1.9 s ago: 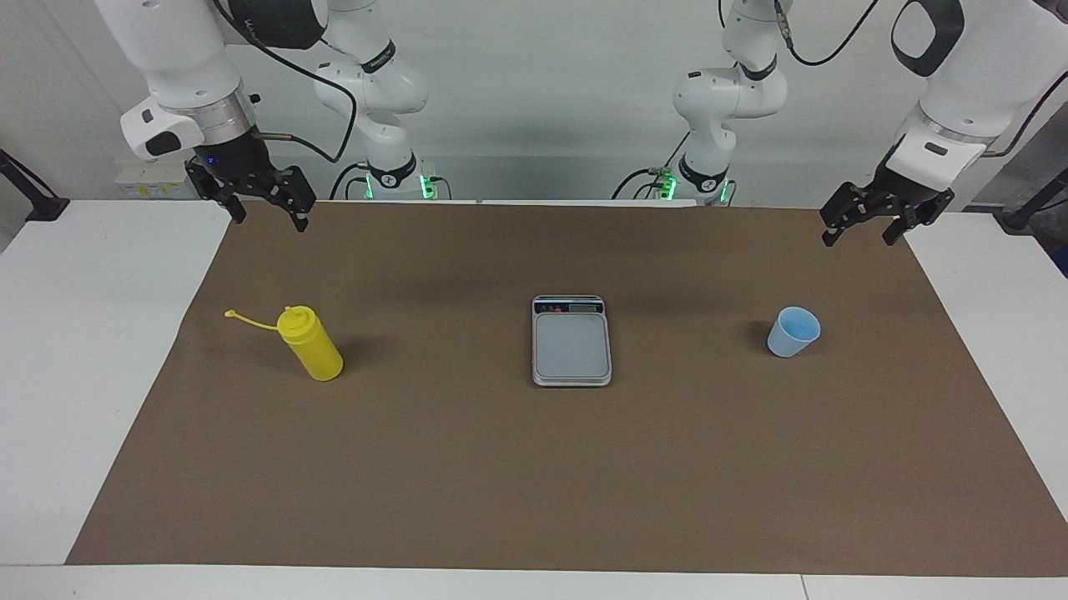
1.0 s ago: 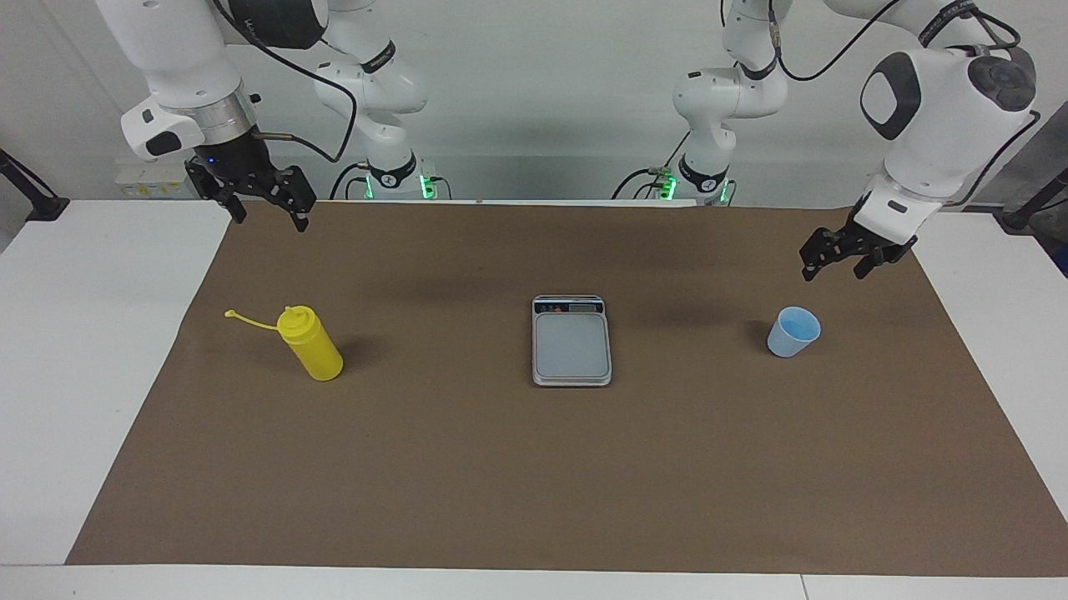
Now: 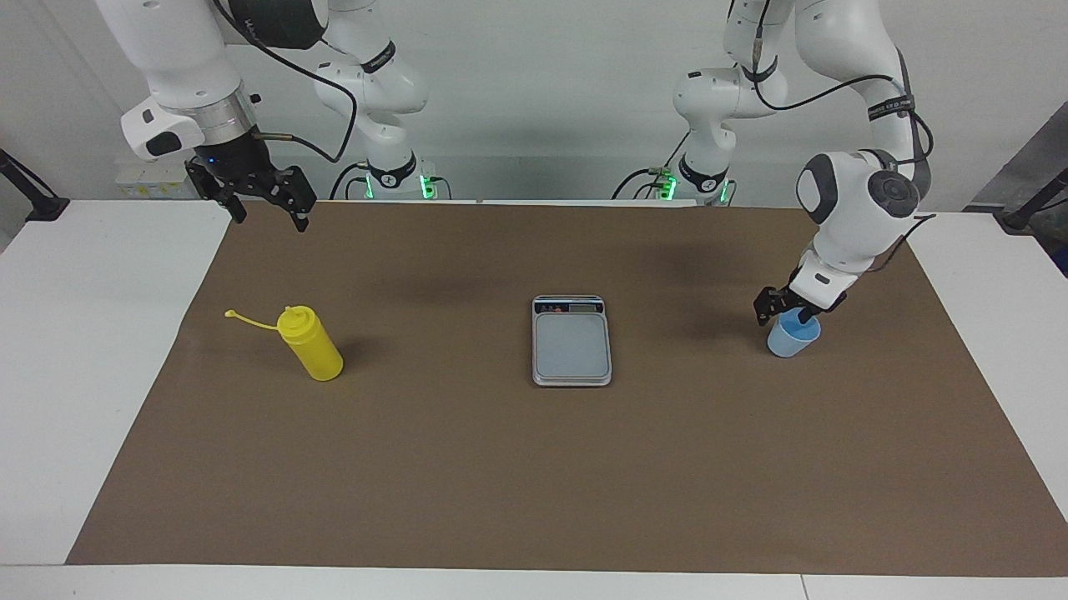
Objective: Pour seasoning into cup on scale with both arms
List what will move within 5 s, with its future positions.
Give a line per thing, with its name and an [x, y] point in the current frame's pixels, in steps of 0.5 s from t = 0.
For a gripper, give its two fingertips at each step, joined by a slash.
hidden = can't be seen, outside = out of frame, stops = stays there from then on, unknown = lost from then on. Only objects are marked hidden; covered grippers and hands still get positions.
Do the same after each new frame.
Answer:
blue plastic cup: [793, 332] [793, 332] [793, 331] [790, 328] [760, 320] [704, 305] [650, 298] [616, 316] [592, 331] [584, 333] [582, 333]
robot's left gripper: [762, 323]/[800, 321] [762, 323]/[793, 321] [776, 322]/[779, 322] [776, 321]/[778, 321] [748, 319]/[750, 318] [685, 298]/[687, 298] [633, 293]/[635, 292] [590, 318]/[591, 317] [575, 333]/[577, 332] [566, 338]/[568, 337] [561, 342]/[573, 334]

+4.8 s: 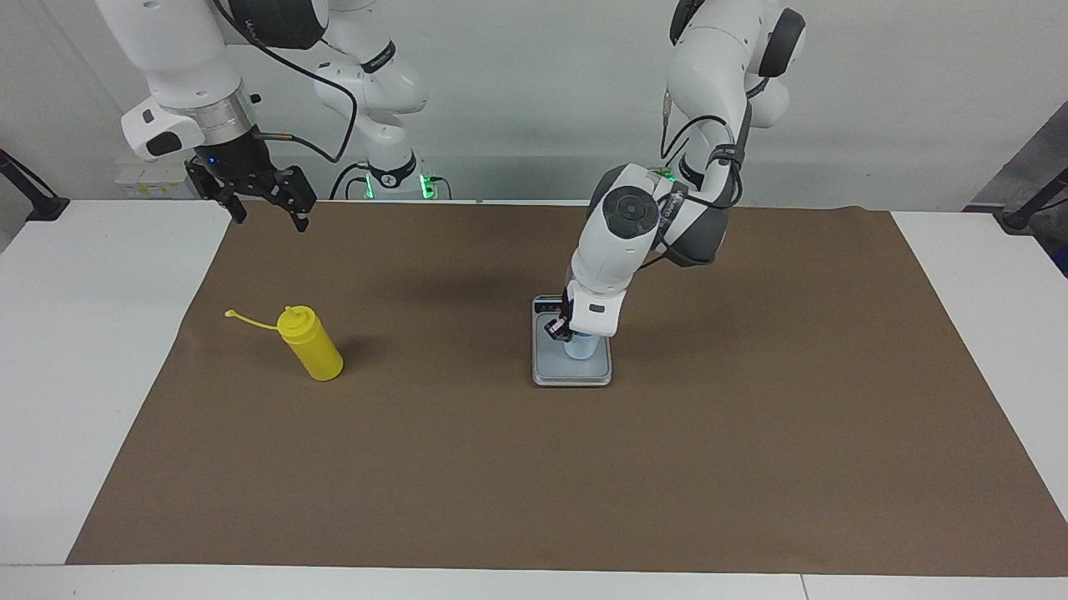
robot's left gripper: [565, 339]/[568, 337] [566, 334]/[579, 324] [601, 311]/[615, 300] [704, 278]/[720, 270] [821, 269]/[842, 267] [822, 287]/[843, 285] [812, 288]/[848, 286] [828, 276]/[875, 272] [850, 245]/[906, 241] [842, 248]/[898, 244] [852, 247]/[907, 242]
robot's right gripper: [243, 218]/[301, 227] [243, 218]/[301, 227] [243, 218]/[301, 227] [243, 219]/[301, 226] [225, 245]/[284, 237] [221, 274]/[274, 252] [233, 304]/[278, 273] [254, 336]/[293, 301] [280, 348]/[315, 313] [307, 369]/[340, 332] [307, 370]/[330, 346]

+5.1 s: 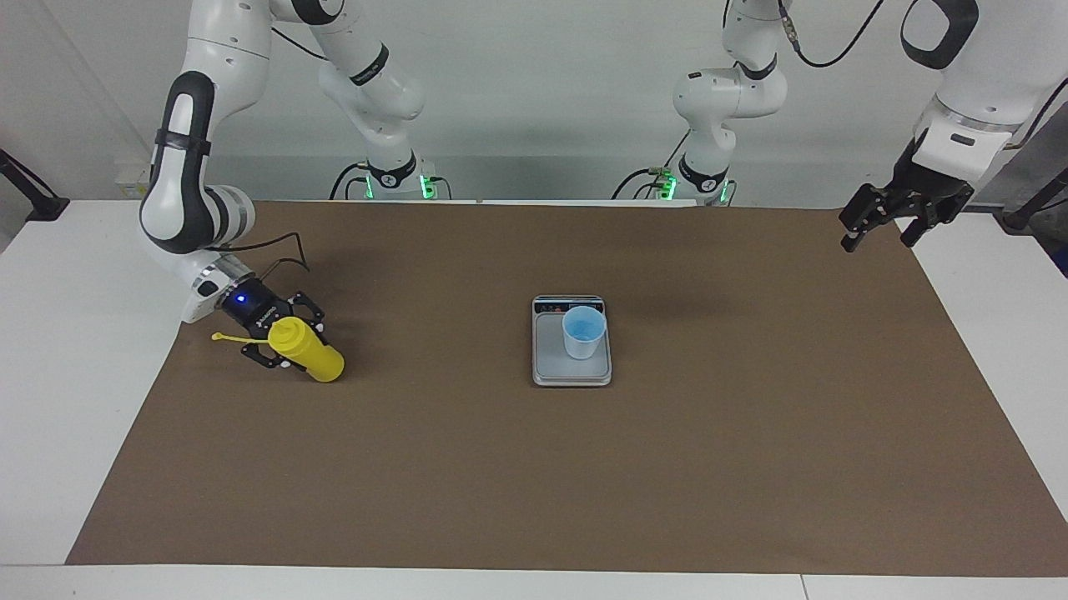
yellow squeeze bottle: [305, 348] [321, 345] [364, 326] [439, 310] [477, 305] [477, 322] [491, 329] [505, 331] [518, 331] [522, 329] [515, 322]
robot's right gripper: [307, 371]/[329, 347] [328, 368]/[348, 349] [365, 351]/[383, 331] [440, 333]/[453, 313] [479, 324]/[488, 307] [474, 343]/[474, 330] [490, 355]/[484, 344] [521, 342]/[509, 336] [522, 349]/[510, 345] [527, 347]/[515, 343] [527, 342]/[518, 340]

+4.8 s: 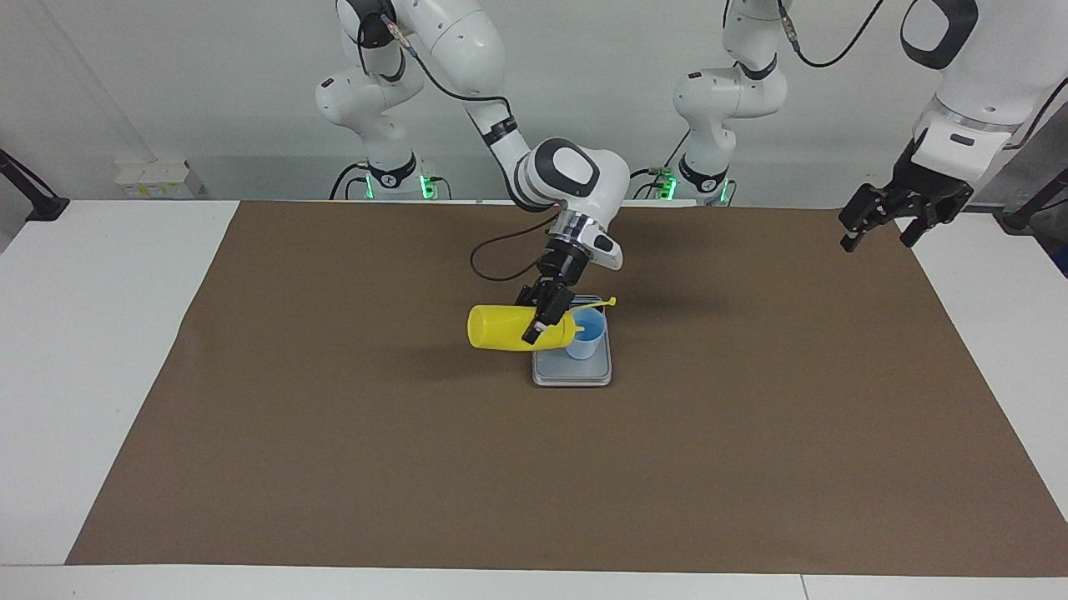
yellow squeeze bottle: [524, 327] [498, 313] [470, 302] [427, 308] [386, 315] [356, 320] [342, 322] [343, 332] stops
robot's right gripper: [527, 344]/[516, 342] [513, 328]/[510, 325] [461, 322]/[473, 315] [417, 328]/[435, 318] [382, 340]/[402, 324] [358, 342]/[376, 325] [348, 341]/[364, 324] [334, 345]/[368, 311] [326, 342]/[362, 308] [277, 322]/[314, 292] [238, 290]/[283, 259]

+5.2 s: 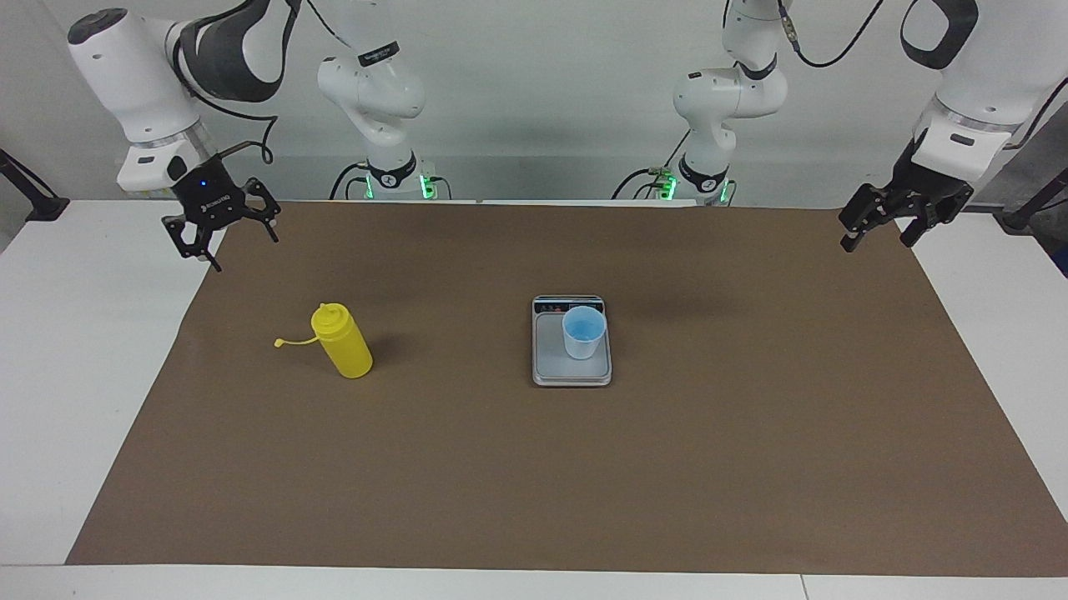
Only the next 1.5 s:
robot's right gripper: [220, 270]/[272, 243] [239, 237]/[301, 223] [239, 224]/[304, 226] [251, 225]/[314, 226]

